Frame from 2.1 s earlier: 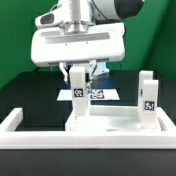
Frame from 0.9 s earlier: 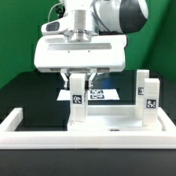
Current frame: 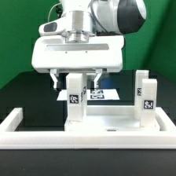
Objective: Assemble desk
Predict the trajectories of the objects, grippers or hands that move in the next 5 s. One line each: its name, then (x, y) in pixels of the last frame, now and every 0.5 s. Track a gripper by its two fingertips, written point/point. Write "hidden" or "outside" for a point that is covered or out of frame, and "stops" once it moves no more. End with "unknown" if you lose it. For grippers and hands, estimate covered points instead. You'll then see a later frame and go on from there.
white desk leg: (75, 98) (75, 98) (75, 98) (75, 98) (75, 98) (78, 99) (82, 100) (83, 100) (84, 100) (84, 100) (79, 101)
white desk top with three attached legs: (111, 118) (111, 118) (111, 118) (111, 118) (112, 118) (115, 118) (116, 119) (117, 119) stops
robot gripper: (59, 91)/(93, 90) (60, 90)/(94, 89) (62, 88)/(95, 83) (61, 93)/(92, 87) (64, 92)/(85, 89) (69, 91)/(82, 92) (75, 90)/(85, 94) (75, 91)/(92, 94) (70, 93)/(97, 93) (71, 93)/(99, 90) (71, 90)/(88, 93)

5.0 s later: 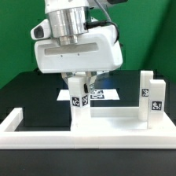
white desk leg: (79, 101) (79, 101) (82, 101) (83, 101) (82, 102) (80, 102) (79, 102) (80, 103) (82, 103) (84, 103) (79, 103)
robot gripper: (71, 90)/(88, 93) (78, 90)/(82, 96) (74, 93)/(90, 96) (67, 96)/(96, 94) (70, 98)/(96, 95) (72, 96)/(90, 98) (74, 94)/(90, 98) (76, 92)/(91, 97) (72, 91)/(97, 92) (74, 94)/(96, 93) (72, 93)/(87, 96)

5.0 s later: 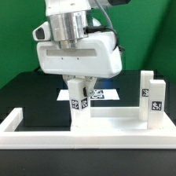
white desk leg: (79, 103) (81, 104) (82, 104) (82, 104) (81, 103) (81, 104) (82, 104) (83, 105) (83, 105) (83, 105) (80, 105)
robot gripper: (72, 93)/(87, 96) (80, 93)/(84, 100) (78, 93)/(89, 101) (69, 94)/(95, 97) (68, 93)/(90, 93) (68, 93)/(83, 94) (72, 91)/(79, 96) (75, 90)/(79, 96) (71, 93)/(97, 92) (72, 97)/(95, 95) (71, 98)/(88, 97)

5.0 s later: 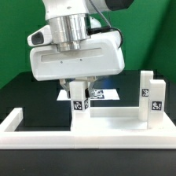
robot gripper: (71, 98)/(88, 97) (79, 95)/(82, 101) (80, 93)/(86, 101) (78, 93)/(97, 97) (69, 96)/(101, 97) (70, 97)/(92, 97) (73, 96)/(87, 100) (80, 94)/(82, 102) (85, 94)/(79, 103) (88, 93)/(77, 103) (94, 67)/(82, 73)

